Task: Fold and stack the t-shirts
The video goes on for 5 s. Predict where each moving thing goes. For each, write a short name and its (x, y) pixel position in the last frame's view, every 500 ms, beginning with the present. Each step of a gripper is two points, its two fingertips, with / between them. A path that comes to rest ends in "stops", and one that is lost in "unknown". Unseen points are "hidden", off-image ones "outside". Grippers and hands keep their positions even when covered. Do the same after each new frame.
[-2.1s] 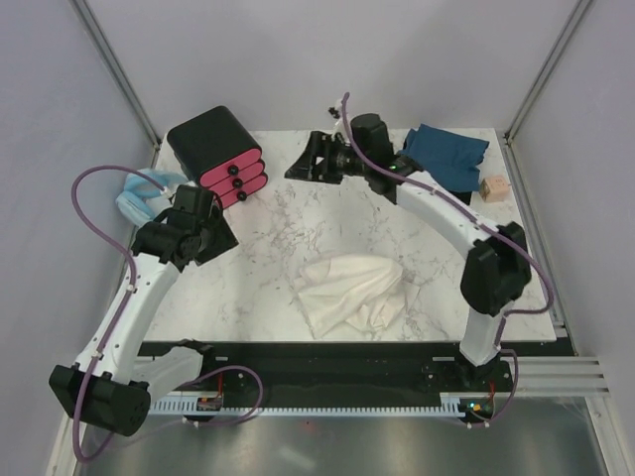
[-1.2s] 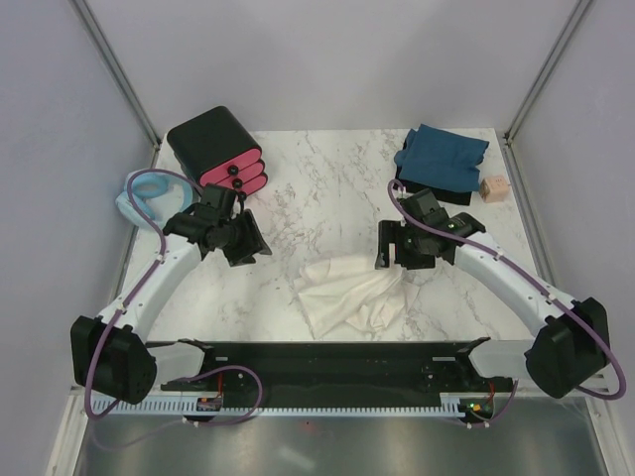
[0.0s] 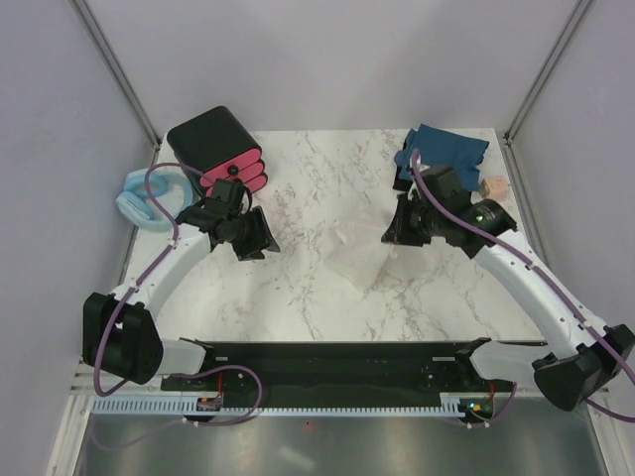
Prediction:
white t-shirt: (382, 252) (379, 266) stops
robot's right gripper: (384, 239)/(384, 239) (375, 258)/(396, 258) (341, 256)/(357, 253) (325, 276)/(338, 271) (324, 283)/(337, 278) (317, 275)/(329, 270) (321, 279)/(323, 278) (317, 282)/(326, 278) (319, 280)/(323, 278) (323, 281)/(323, 281) (322, 269)/(322, 269)

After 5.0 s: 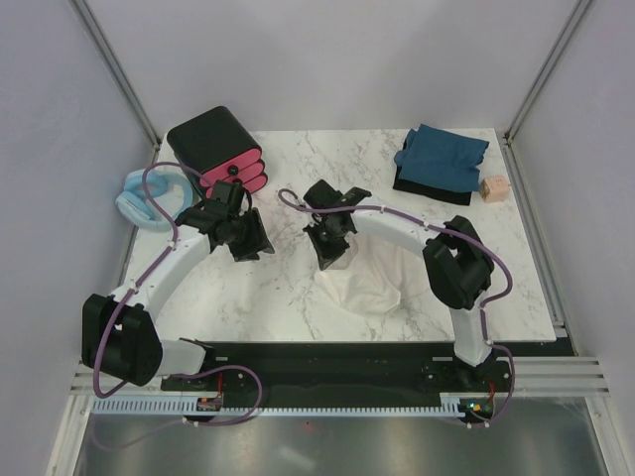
white t-shirt: (378, 266) (371, 245) (372, 245) (381, 252) (386, 260) (388, 267) stops
robot's left gripper: (259, 256)/(273, 250) (257, 244)/(271, 239) (259, 241)/(272, 235) (264, 231)/(277, 225) (268, 221)/(281, 216) (268, 222)/(281, 216) (266, 226)/(279, 221) stops
robot's right gripper: (321, 267)/(321, 267) (311, 184)/(311, 184) (337, 137)/(337, 137) (427, 156)/(427, 156) (415, 281)/(423, 283) (422, 248)/(432, 250) (435, 249)/(445, 251) (425, 251)/(437, 253) (422, 256)/(436, 260) (424, 262)/(424, 262) (425, 218)/(425, 218)

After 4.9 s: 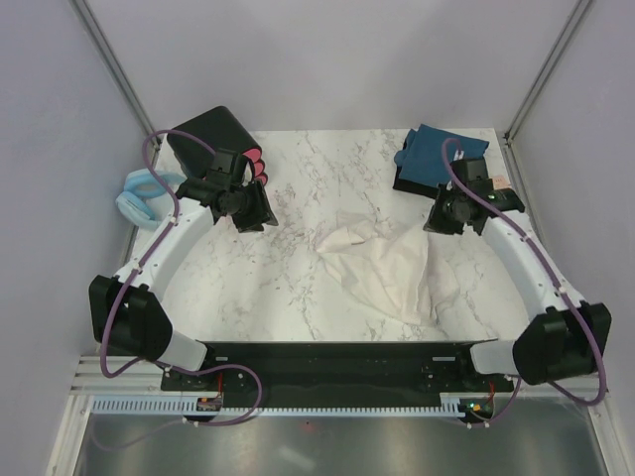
white t-shirt: (390, 268) (383, 266) (381, 267) (381, 268) (381, 268) (381, 268) (381, 268) (381, 268) (390, 265) (402, 257) (413, 242)
robot's left gripper: (264, 227)/(277, 222) (267, 228)/(279, 223) (270, 216)/(283, 211) stops
robot's right gripper: (426, 228)/(426, 228) (415, 266)/(415, 266) (420, 308)/(427, 311) (423, 290)/(431, 294) (423, 279)/(436, 285) (422, 276)/(437, 285) (423, 269)/(437, 277) (421, 274)/(434, 282) (426, 269)/(426, 269) (433, 187)/(433, 187) (443, 168)/(443, 168)

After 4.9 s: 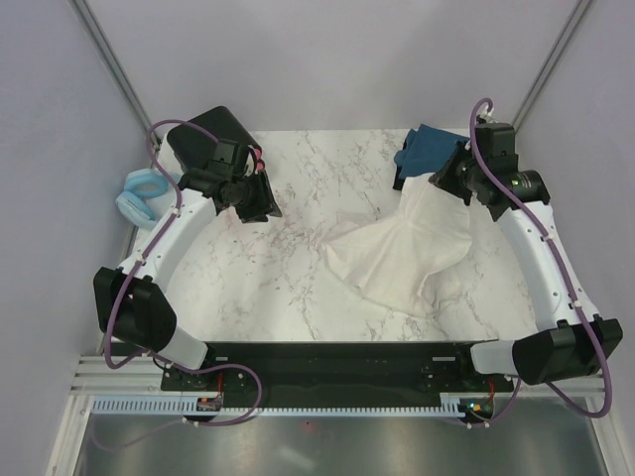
white t-shirt: (407, 250) (427, 225) (437, 220) (438, 226) (423, 247) (414, 261) (410, 257) (397, 250) (388, 248) stops
robot's left gripper: (268, 218)/(281, 214) (271, 219)/(284, 215) (303, 225)/(317, 221) (345, 212)/(359, 208) (355, 224)/(368, 220) (365, 216)/(377, 213) (352, 227)/(352, 227) (285, 234)/(285, 234) (261, 231)/(261, 231) (250, 262)/(264, 259) (249, 263)/(264, 259)
robot's right gripper: (433, 179)/(433, 179) (481, 143)/(481, 143) (515, 134)/(515, 134) (514, 149)/(514, 149) (491, 188)/(491, 188) (471, 218)/(471, 218) (475, 212)/(475, 212) (468, 196)/(468, 196) (462, 183)/(462, 183) (458, 184)/(458, 184) (455, 186)/(455, 186)

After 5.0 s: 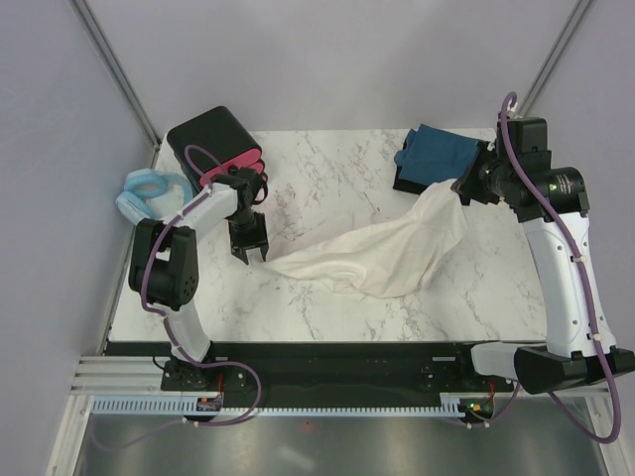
white t-shirt: (386, 249) (384, 248) (383, 248) (378, 249) (375, 250) (375, 250) (376, 250) (376, 250) (375, 249) (370, 238) (366, 202)
robot's left gripper: (249, 263)/(264, 260) (250, 267)/(265, 264) (254, 259)/(266, 257) (246, 277)/(259, 275) (258, 228)/(272, 225) (272, 227)/(286, 224) (271, 242)/(285, 241) (274, 244)/(280, 244) (276, 243)/(276, 243) (265, 199)/(265, 199) (203, 143)/(203, 143)
robot's right gripper: (455, 186)/(455, 186) (456, 185)/(456, 185) (456, 186)/(456, 186) (452, 188)/(452, 188) (452, 191)/(452, 191) (453, 192)/(453, 192) (455, 193)/(455, 193) (457, 193)/(457, 193) (457, 194)/(457, 194) (458, 188)/(458, 188) (493, 129)/(493, 129)

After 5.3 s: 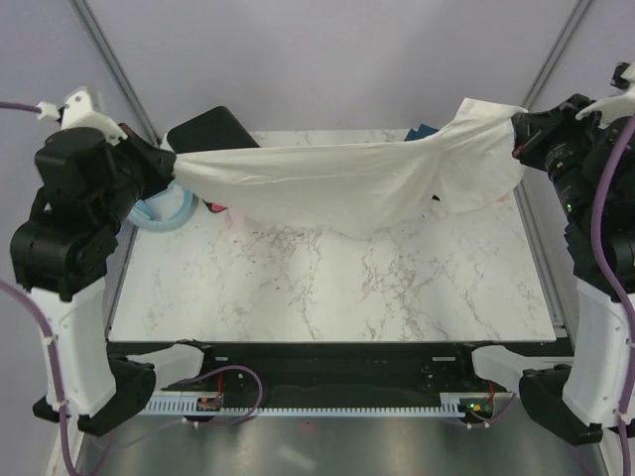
white t-shirt: (365, 178) (368, 233) (351, 242) (356, 228) (381, 233) (346, 256) (330, 259) (323, 261) stops
robot's left gripper: (170, 153)/(170, 153) (127, 186)/(127, 186) (137, 170)/(137, 170) (156, 178)/(156, 178) (143, 194)/(143, 194) (184, 175)/(184, 175) (222, 181)/(222, 181) (231, 180)/(231, 180) (229, 177)/(234, 177) (211, 149)/(219, 147) (259, 242)/(268, 242)
robot's right gripper: (523, 114)/(523, 114) (597, 132)/(597, 132) (540, 119)/(540, 119) (546, 150)/(546, 150) (591, 168)/(591, 168) (512, 165)/(512, 165) (455, 175)/(455, 175) (431, 179)/(431, 179) (420, 165)/(428, 166) (427, 140)/(441, 143) (432, 215)/(443, 217)

